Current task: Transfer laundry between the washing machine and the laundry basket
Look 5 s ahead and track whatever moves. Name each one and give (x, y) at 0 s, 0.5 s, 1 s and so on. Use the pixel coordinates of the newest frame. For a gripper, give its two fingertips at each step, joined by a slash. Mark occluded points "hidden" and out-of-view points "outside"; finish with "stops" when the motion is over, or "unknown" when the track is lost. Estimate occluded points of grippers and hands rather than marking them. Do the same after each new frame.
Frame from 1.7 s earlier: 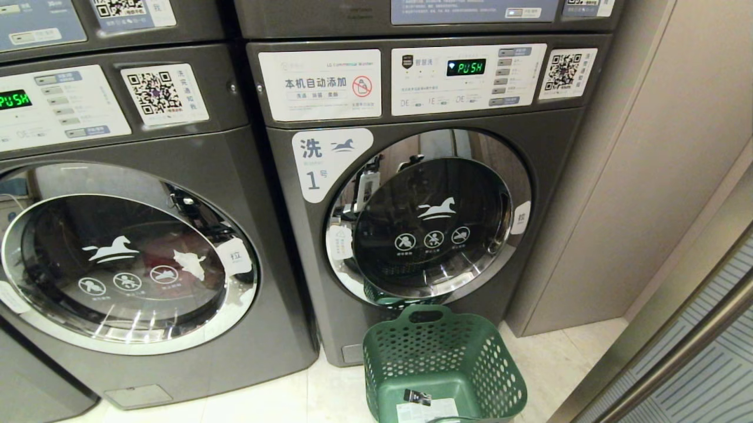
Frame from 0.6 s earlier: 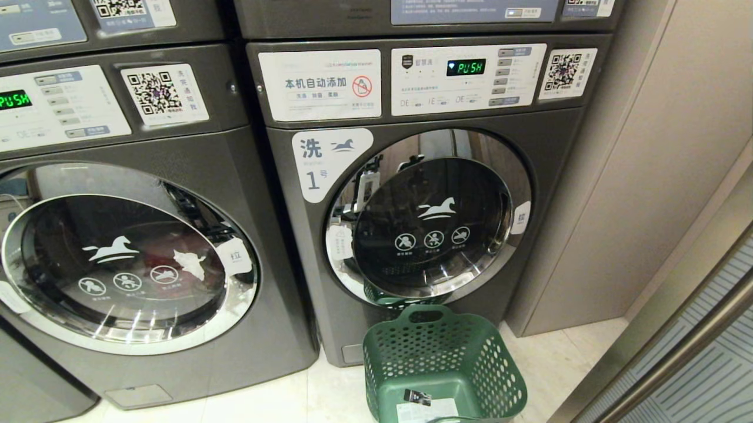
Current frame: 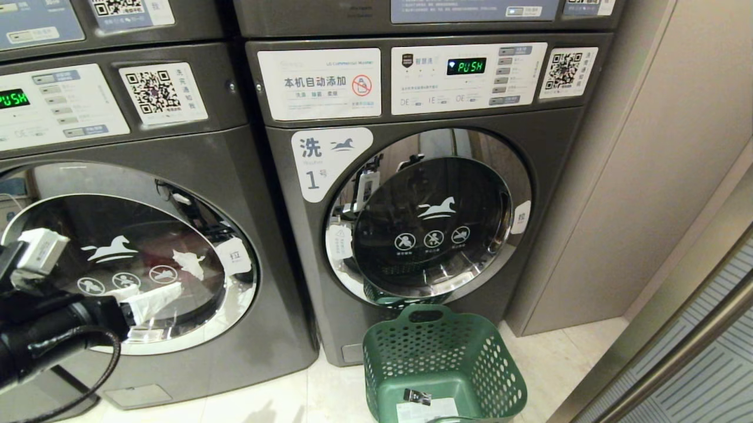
robot's left gripper: (135, 285)/(182, 284) (155, 285)/(191, 292) (184, 266)/(217, 279) (203, 266)/(234, 279) (219, 255)/(250, 269) (226, 255)/(256, 268) (234, 248)/(262, 259) (241, 249)/(268, 261) (240, 253)/(268, 266) stops

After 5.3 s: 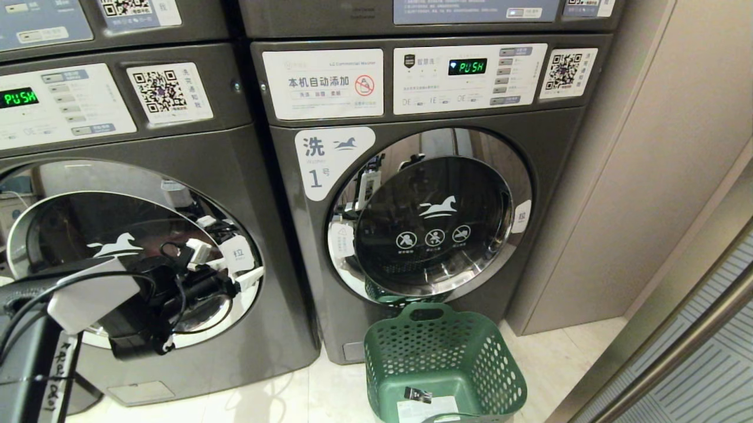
round glass washing machine door: (128, 256) (131, 256) (131, 255) (128, 254) (127, 254) (126, 258) (120, 262) (113, 265) (93, 295) (72, 327) (33, 356)
robot's left gripper: (247, 252)/(273, 267) (262, 253)/(286, 270) (267, 255)/(288, 275) (268, 259)/(288, 281) (269, 262)/(288, 285) (271, 269)/(288, 293) (260, 269)/(279, 292) (166, 269)/(193, 284) (19, 249)/(71, 259) outside outside

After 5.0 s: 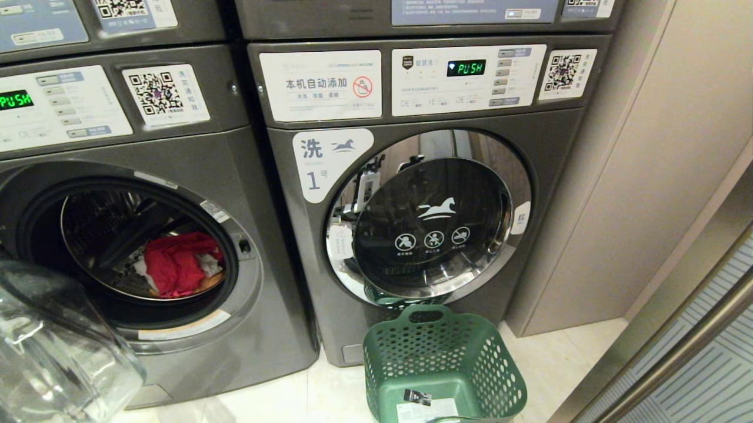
round glass washing machine door: (33, 356) (18, 370) (10, 375) (9, 376) (9, 376) (5, 373) (2, 368) (2, 362) stops

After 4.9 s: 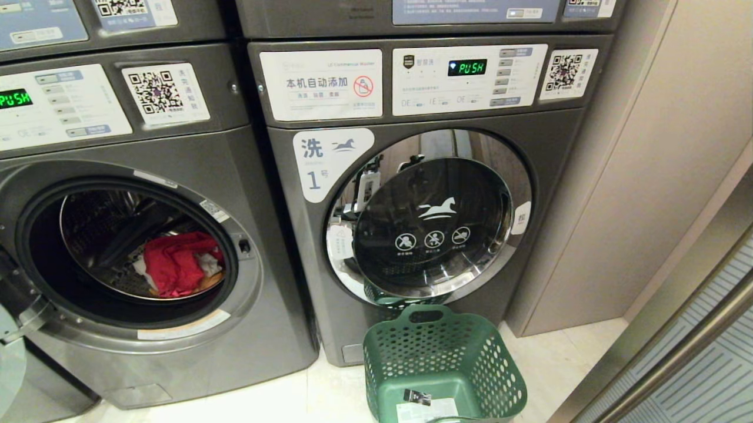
round glass washing machine door: (2, 358) (2, 358) (2, 358) (2, 358) (2, 358) (2, 358) (2, 358) (2, 358) (2, 358) (2, 358) (8, 344)
robot's left gripper: outside outside outside/(60, 415) outside outside outside outside outside stops

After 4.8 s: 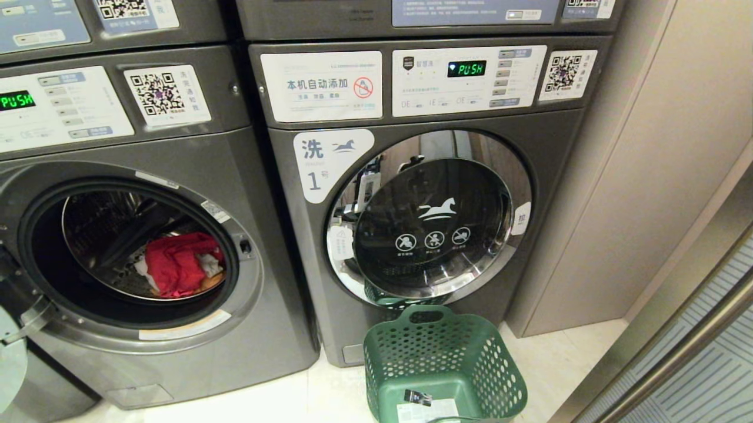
round glass washing machine door: (2, 358) (18, 323) (33, 288) (48, 255) (74, 255) (104, 256) (132, 256) (152, 256) (166, 256) (169, 256) (160, 249)

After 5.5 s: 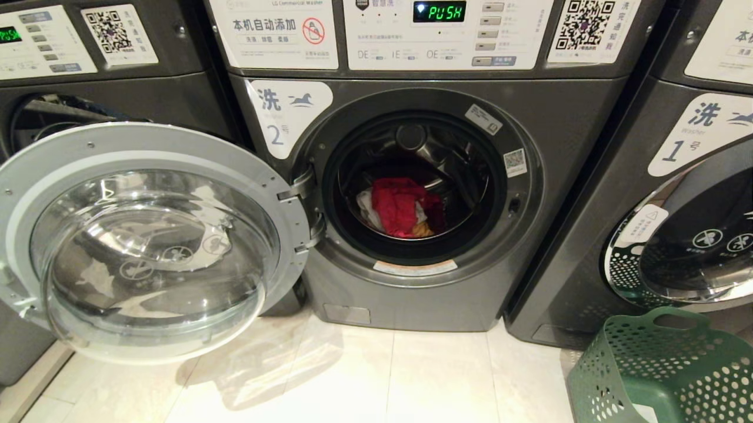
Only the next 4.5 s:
round glass washing machine door: (147, 239) (124, 224) (94, 210) (80, 212) (72, 239) (63, 276) (56, 303) stops

